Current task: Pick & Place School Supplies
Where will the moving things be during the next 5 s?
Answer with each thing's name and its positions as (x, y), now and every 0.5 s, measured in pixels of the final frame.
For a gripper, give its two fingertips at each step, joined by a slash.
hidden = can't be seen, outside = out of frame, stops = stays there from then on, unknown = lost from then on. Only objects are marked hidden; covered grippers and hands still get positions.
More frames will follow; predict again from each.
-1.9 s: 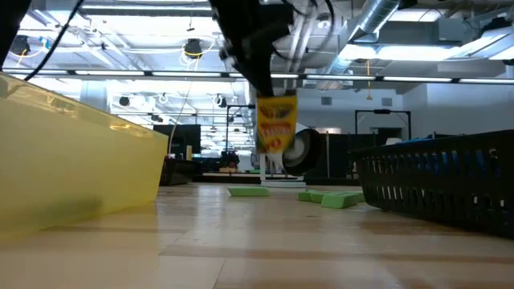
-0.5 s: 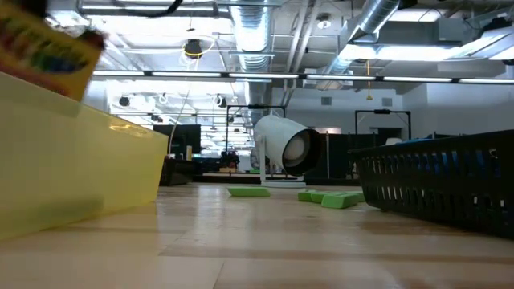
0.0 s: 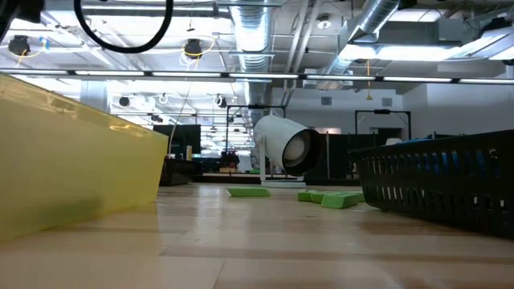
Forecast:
robot's left gripper: outside (57, 48)/(69, 19) (186, 55)/(199, 42) (224, 120)/(231, 114) (239, 135)/(249, 125) (210, 108)/(220, 104) (182, 130)/(189, 130) (176, 149)/(178, 149) (162, 162)/(163, 162) (157, 169)/(157, 169) (172, 167)/(173, 167)

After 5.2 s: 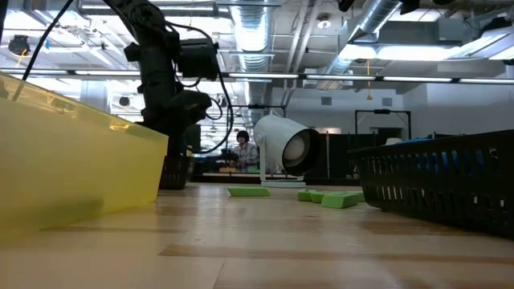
robot's left gripper: (175, 167)/(175, 166) (193, 142)/(193, 141) (251, 82)/(254, 78) (312, 78)/(315, 67) (319, 49)/(320, 44) (305, 84)/(306, 80) (254, 112)/(259, 99) (245, 150)/(251, 142) (247, 158)/(255, 153) (242, 179)/(249, 176) (241, 200)/(248, 200)

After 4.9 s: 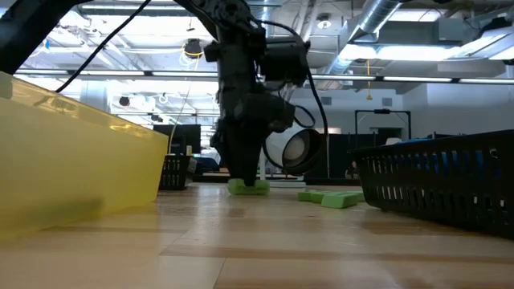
green eraser: (249, 188) (251, 187) (249, 168) (227, 132) (166, 149) hidden hidden hidden hidden hidden hidden
robot's left gripper: (242, 190)/(250, 188) (239, 211)/(243, 212) (254, 188)/(255, 188) (222, 134)/(224, 133) (159, 158)/(160, 158) (164, 165)/(174, 163) (212, 128)/(223, 120) (276, 116)/(290, 100) (329, 139)/(346, 121) (308, 159)/(327, 146) (311, 149)/(328, 138)

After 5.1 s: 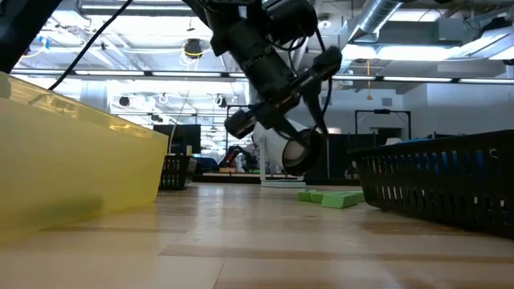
robot's left gripper: (314, 147)/(330, 136) (290, 73)/(300, 63) (236, 30)/(243, 22) (234, 62)/(242, 54) (242, 63)/(250, 54) (240, 66)/(248, 57) (241, 65)/(249, 57) (241, 65)/(249, 56) (241, 65)/(249, 57) (241, 65)/(249, 57) (235, 82)/(243, 74)
robot's right gripper: outside outside (339, 34)/(334, 46) (384, 122)/(377, 133) (399, 135)/(386, 155) (369, 145)/(358, 160) (378, 171)/(368, 188) (374, 170)/(363, 186) stops

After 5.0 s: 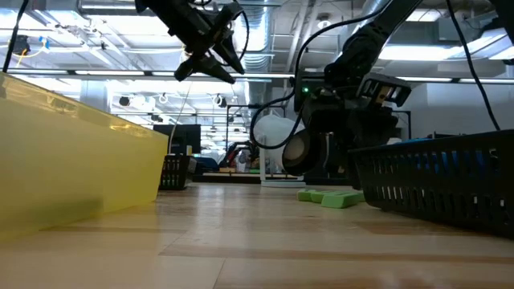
green eraser: (353, 197) (353, 197) (353, 197) (353, 197) (353, 197) (350, 195) (345, 192) (342, 193) stops
robot's right gripper: (371, 171)/(360, 188) (364, 174)/(354, 189) (372, 162)/(362, 181) (366, 163)/(356, 181) (366, 168)/(356, 185) (366, 183)/(358, 199) (351, 188)/(345, 202) (348, 192)/(344, 201) (335, 187)/(335, 187) (316, 136)/(315, 139) (314, 149)/(314, 156)

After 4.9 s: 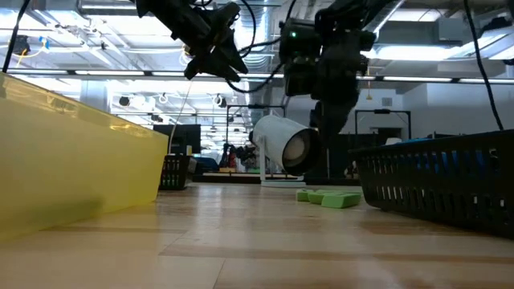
robot's left gripper: (241, 80)/(247, 73) (242, 79)/(247, 72) (242, 79)/(248, 72) (242, 78)/(248, 71) (242, 78)/(248, 71) (242, 79)/(248, 72) (242, 78)/(248, 72) (242, 78)/(247, 72) (242, 79)/(247, 73) (242, 79)/(246, 74) (231, 99)/(236, 94)
robot's right gripper: (326, 143)/(323, 151) (346, 204)/(346, 209) (333, 165)/(335, 173) (346, 177)/(347, 186) (349, 190)/(351, 198) (351, 207)/(354, 215) (344, 210)/(349, 216) (341, 213)/(347, 216) (324, 211)/(330, 215) (317, 211)/(324, 216) (316, 212)/(324, 217)

